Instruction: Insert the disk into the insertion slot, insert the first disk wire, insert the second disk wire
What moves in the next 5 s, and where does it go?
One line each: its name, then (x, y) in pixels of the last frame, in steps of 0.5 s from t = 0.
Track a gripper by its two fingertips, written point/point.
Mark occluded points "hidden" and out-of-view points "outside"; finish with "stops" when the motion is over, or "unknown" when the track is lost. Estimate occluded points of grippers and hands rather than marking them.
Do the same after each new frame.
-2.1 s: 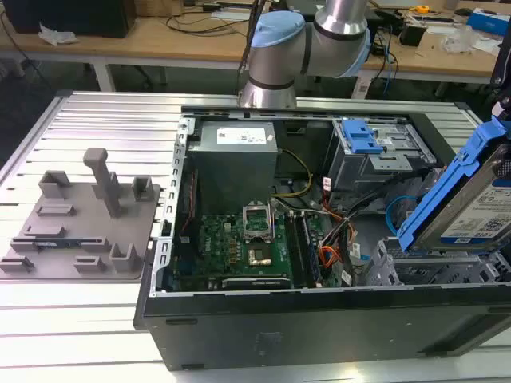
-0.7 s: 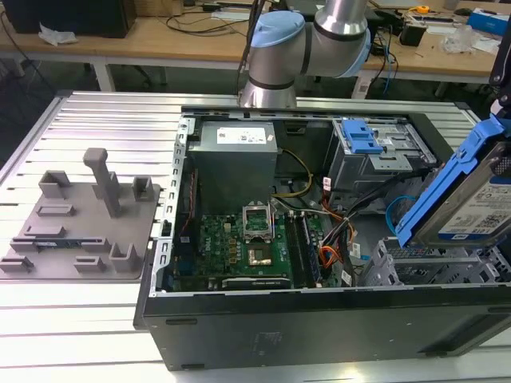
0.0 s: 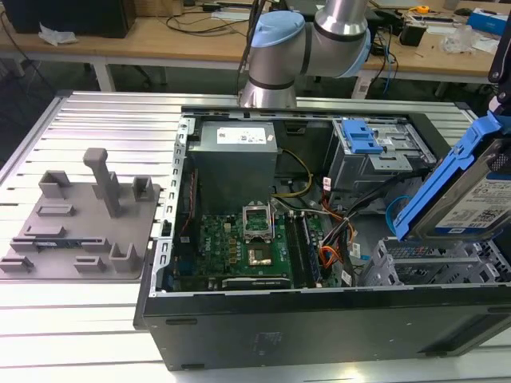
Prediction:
hard disk in blue caddy: (488, 185) (491, 185) (491, 186) (491, 186) (491, 185) (488, 182) (485, 181) (482, 180) (480, 182) (478, 185) (476, 187)
gripper: (488, 145)/(506, 168) (490, 145)/(508, 168) (490, 146)/(508, 168) (490, 146)/(509, 168) (490, 145)/(508, 168) (487, 142)/(505, 164) (483, 140)/(501, 162) (480, 140)/(497, 161) (478, 142)/(494, 164) (475, 146)/(491, 167) (472, 149)/(488, 170)

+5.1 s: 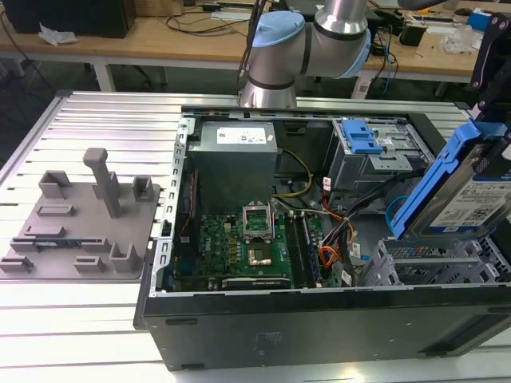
hard disk in blue caddy: (475, 188) (474, 189) (473, 191) (472, 193) (470, 196) (468, 199) (466, 203) (463, 208) (459, 212) (456, 217) (452, 222)
gripper: (472, 149)/(488, 171) (471, 151)/(487, 172) (470, 153)/(486, 175) (469, 156)/(485, 177) (468, 159)/(483, 180) (466, 163)/(481, 184) (464, 166)/(479, 188) (462, 171)/(477, 193) (458, 179)/(472, 201) (454, 185)/(468, 206) (450, 191)/(463, 213)

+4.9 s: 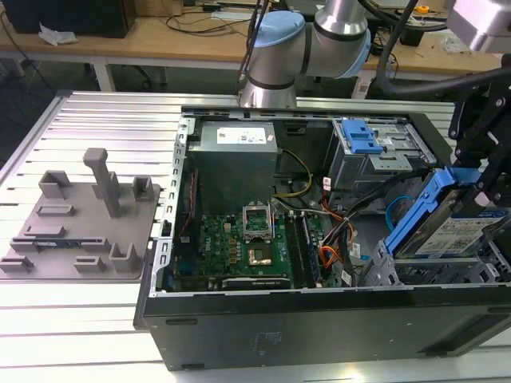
hard disk in blue caddy: (453, 221) (449, 226) (445, 230) (431, 246) (410, 270) stops
gripper: (451, 190)/(464, 212) (447, 196)/(460, 218) (443, 202)/(456, 224) (439, 198)/(458, 233) (437, 194)/(461, 237) (437, 194)/(461, 237) (437, 195)/(461, 237) (437, 195)/(461, 237) (431, 186)/(454, 224) (433, 193)/(455, 221) (438, 201)/(452, 216)

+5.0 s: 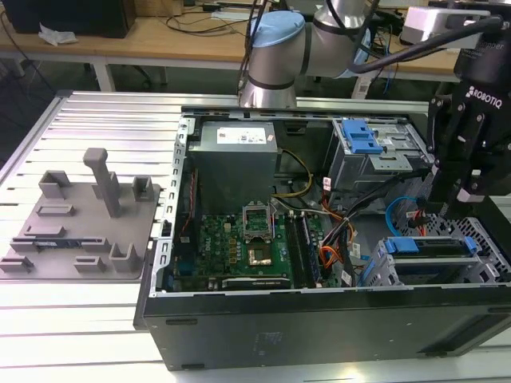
gripper: (438, 201)/(452, 216) (447, 201)/(462, 216) (453, 203)/(468, 218) (443, 189)/(457, 201) (433, 173)/(445, 184) (435, 165)/(447, 175) (452, 168)/(465, 178) (456, 173)/(469, 184) (456, 178)/(470, 188) (453, 181)/(466, 191) (448, 187)/(460, 197)

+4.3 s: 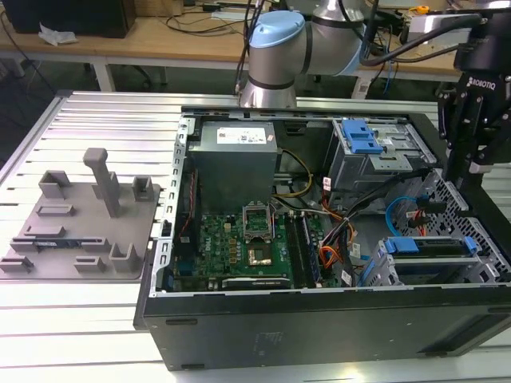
gripper: (454, 180)/(467, 190) (449, 185)/(462, 195) (446, 189)/(458, 198) (447, 191)/(460, 200) (443, 193)/(455, 202) (436, 192)/(447, 200) (434, 195)/(445, 203) (433, 197)/(444, 205) (433, 198)/(444, 207) stops

